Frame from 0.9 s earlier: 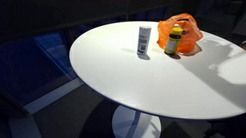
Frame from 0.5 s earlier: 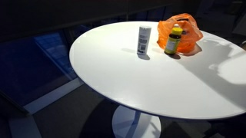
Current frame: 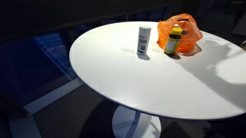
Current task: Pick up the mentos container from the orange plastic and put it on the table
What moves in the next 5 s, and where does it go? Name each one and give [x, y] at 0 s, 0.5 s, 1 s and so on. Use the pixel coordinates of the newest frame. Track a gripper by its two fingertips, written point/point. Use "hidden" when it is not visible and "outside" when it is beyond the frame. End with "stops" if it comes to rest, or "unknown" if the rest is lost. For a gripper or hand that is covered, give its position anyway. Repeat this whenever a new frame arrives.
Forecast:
blue mentos container: [184, 39] [184, 39] [184, 39] [184, 39] [184, 39] [186, 33] [188, 26] [188, 17] [184, 6] [184, 2] [186, 4]
black robot gripper: outside outside outside [193, 13]/[197, 11] [185, 22]/[191, 19] [184, 21]/[189, 19] [184, 19]/[189, 17] [184, 18]/[188, 16] outside outside outside

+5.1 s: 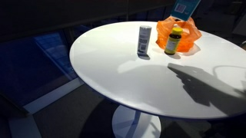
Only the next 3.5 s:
blue mentos container: [186, 5] [182, 17] [171, 34] [167, 47] [165, 50] stops
black robot gripper: outside [177, 11]/[181, 8] [167, 27]/[170, 24] [162, 43]/[165, 39] [159, 42]/[163, 36] outside outside outside

